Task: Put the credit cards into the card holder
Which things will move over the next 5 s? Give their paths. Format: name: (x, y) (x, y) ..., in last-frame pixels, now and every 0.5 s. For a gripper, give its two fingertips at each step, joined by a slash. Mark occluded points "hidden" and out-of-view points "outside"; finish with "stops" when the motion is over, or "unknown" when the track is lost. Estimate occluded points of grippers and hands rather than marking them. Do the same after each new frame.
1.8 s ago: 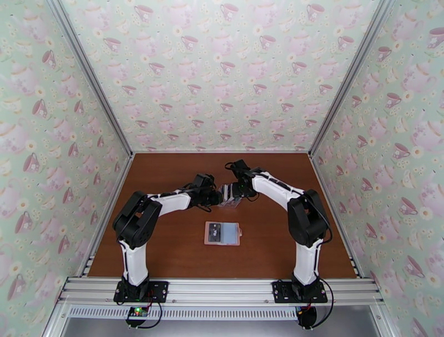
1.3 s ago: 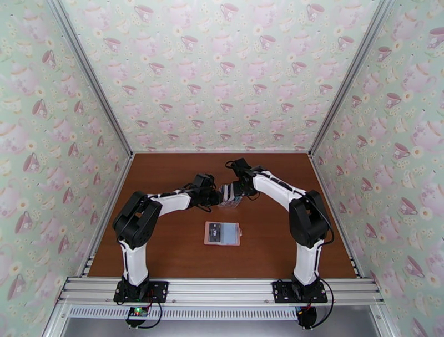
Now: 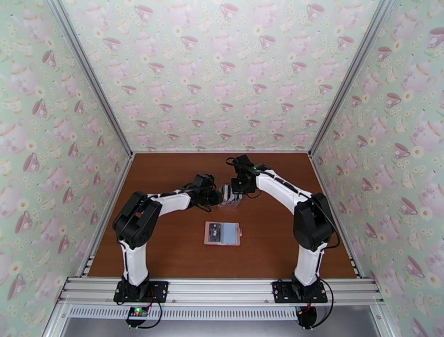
teal credit card: (237, 193) (236, 193) (236, 193) (235, 192) (234, 191) (235, 189) (239, 188) (240, 189) (235, 202) (231, 215) (234, 207)
left gripper: (221, 202)/(221, 196) (221, 202)/(221, 196) (221, 202)/(221, 196) (221, 202)/(221, 196) (221, 202)/(221, 196) (221, 202)/(221, 196) (221, 197)/(221, 191) (219, 194)/(219, 187) (214, 209)/(214, 203) (210, 228)/(210, 221) (211, 232)/(211, 226)
right gripper: (233, 194)/(238, 194) (233, 194)/(237, 194) (232, 194)/(237, 194) (232, 194)/(236, 194) (232, 192)/(234, 192) (234, 189)/(236, 189) (237, 189)/(239, 187) (240, 189)/(241, 187) (237, 203)/(238, 201) (235, 216)/(235, 213) (236, 207)/(237, 205)

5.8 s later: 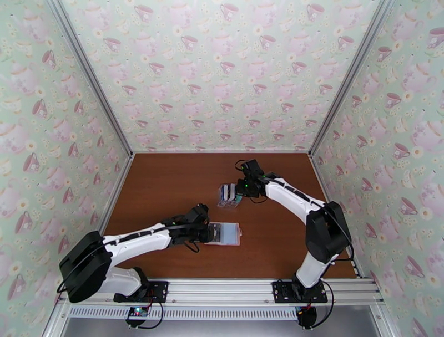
right gripper: (237, 193)/(239, 192) (237, 190)/(239, 189) (237, 190)/(240, 190) (239, 191)/(241, 191) (230, 217)/(232, 213) (223, 225)/(227, 224) (226, 230)/(230, 230) (227, 230)/(231, 230) (227, 227)/(230, 227) (226, 227)/(230, 227) (223, 230)/(227, 230)

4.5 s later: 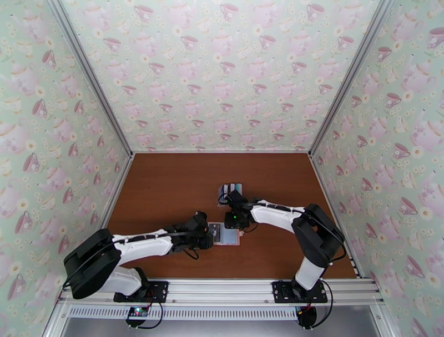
left gripper: (212, 244)/(212, 238) (214, 245)/(214, 239) (215, 245)/(215, 239) (216, 245)/(216, 239) (215, 244)/(215, 238) (213, 243)/(213, 236) (211, 241)/(211, 235) (208, 239)/(208, 233) (210, 227)/(210, 220) (216, 207)/(216, 200) (222, 202)/(222, 196)
right gripper: (226, 227)/(230, 227) (223, 230)/(227, 230) (220, 231)/(224, 231) (217, 232)/(221, 232) (215, 232)/(219, 232) (217, 230)/(221, 230) (219, 227)/(222, 227) (218, 228)/(221, 228) (216, 231)/(219, 231) (219, 216)/(222, 216) (231, 200)/(235, 200)

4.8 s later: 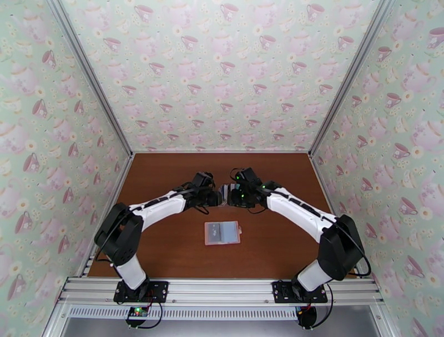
right gripper: (229, 204)/(232, 204) (235, 195)/(239, 195) stops

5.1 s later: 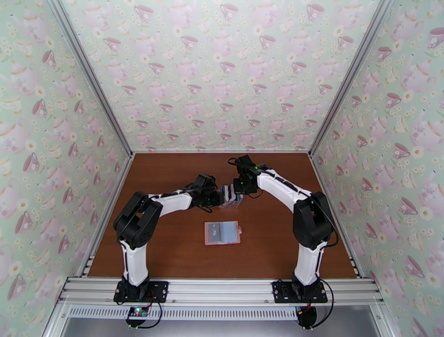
teal credit card: (239, 192) (237, 192) (235, 192) (234, 191) (235, 185) (239, 186) (237, 199) (232, 212) (228, 223) (226, 226) (225, 228)
left gripper: (223, 202)/(223, 196) (223, 202)/(223, 196) (223, 202)/(223, 196) (222, 202)/(222, 196) (222, 202)/(222, 196) (220, 199)/(220, 193) (218, 207)/(218, 201) (215, 221)/(215, 214) (212, 232)/(212, 226) stops
right gripper: (234, 193)/(239, 193) (233, 194)/(238, 194) (232, 194)/(237, 194) (232, 192)/(235, 192) (233, 186)/(235, 186) (238, 186)/(239, 185) (238, 199)/(239, 197) (235, 212)/(236, 210) (232, 224)/(232, 222) (230, 226)/(230, 224) (229, 228)/(229, 226)

